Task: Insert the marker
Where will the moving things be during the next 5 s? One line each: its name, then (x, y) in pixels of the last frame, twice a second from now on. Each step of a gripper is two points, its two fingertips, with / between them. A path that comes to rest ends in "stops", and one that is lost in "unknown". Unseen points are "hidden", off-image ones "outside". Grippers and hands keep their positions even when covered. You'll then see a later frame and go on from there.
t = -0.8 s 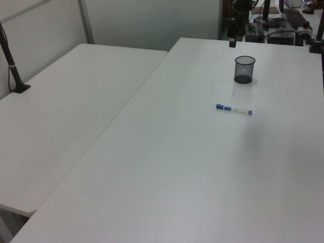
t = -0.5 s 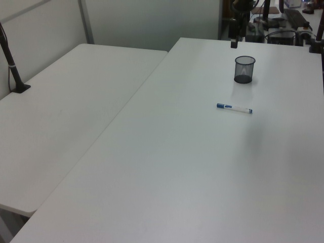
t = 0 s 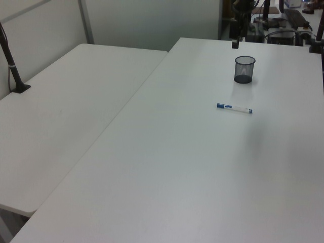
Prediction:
blue and white marker: (234, 108) (234, 108) (234, 108) (234, 108) (234, 108) (233, 107) (227, 83) (231, 51) (238, 45) (240, 55) (242, 66)
gripper: (243, 37)/(235, 48) (241, 41)/(233, 52) (235, 66)/(228, 78) (230, 89)/(223, 101) (225, 104)/(221, 110) (223, 106)/(222, 108) (217, 78)/(215, 80) (224, 41)/(222, 42) (229, 38)/(227, 39) (231, 46)/(229, 48) (234, 45)/(226, 51)

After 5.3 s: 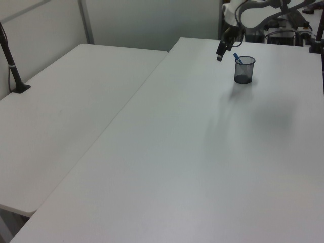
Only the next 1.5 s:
gripper: (228, 50)/(219, 60) (226, 47)/(220, 58) (241, 36)/(235, 47) (242, 36)/(236, 46)

